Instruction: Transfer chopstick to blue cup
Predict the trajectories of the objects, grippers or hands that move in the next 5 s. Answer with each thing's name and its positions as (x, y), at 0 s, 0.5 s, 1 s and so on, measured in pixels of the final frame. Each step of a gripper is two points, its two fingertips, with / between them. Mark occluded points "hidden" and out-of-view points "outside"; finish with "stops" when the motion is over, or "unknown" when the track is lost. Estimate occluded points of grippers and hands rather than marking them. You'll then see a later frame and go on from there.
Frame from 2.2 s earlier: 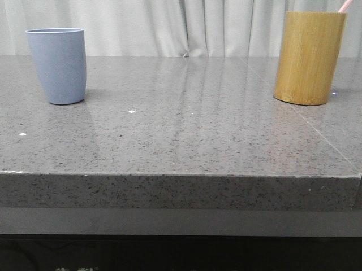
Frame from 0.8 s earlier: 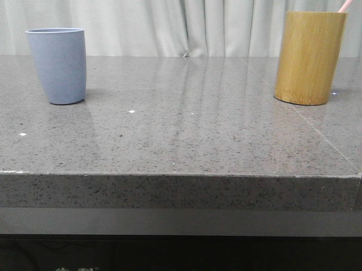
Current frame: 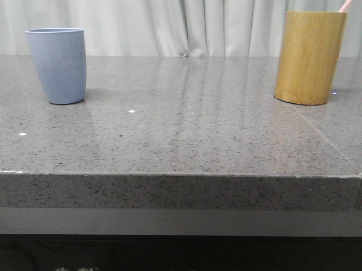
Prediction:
blue cup: (59, 66) (59, 66) (59, 66) (59, 65) (59, 65) (58, 64) (120, 14) (199, 30) (201, 57) (199, 62) (198, 63)
black gripper: outside outside outside (3, 19)/(41, 24) (16, 34)/(39, 35) (28, 49)/(38, 46) outside (172, 17)/(182, 15) (174, 43)/(184, 42) (173, 49)/(185, 47) (175, 43)/(190, 42)

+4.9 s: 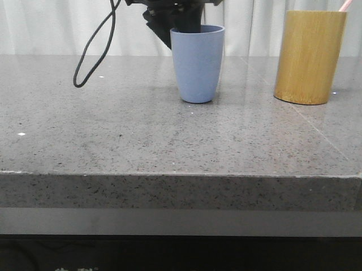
black gripper: (173, 50)/(186, 49) (182, 21)/(204, 20) outside outside outside outside outside outside outside outside outside

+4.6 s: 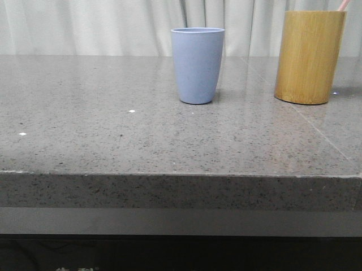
pink chopstick: (328, 32) hidden hidden hidden (202, 25) (207, 30) (212, 34) stops

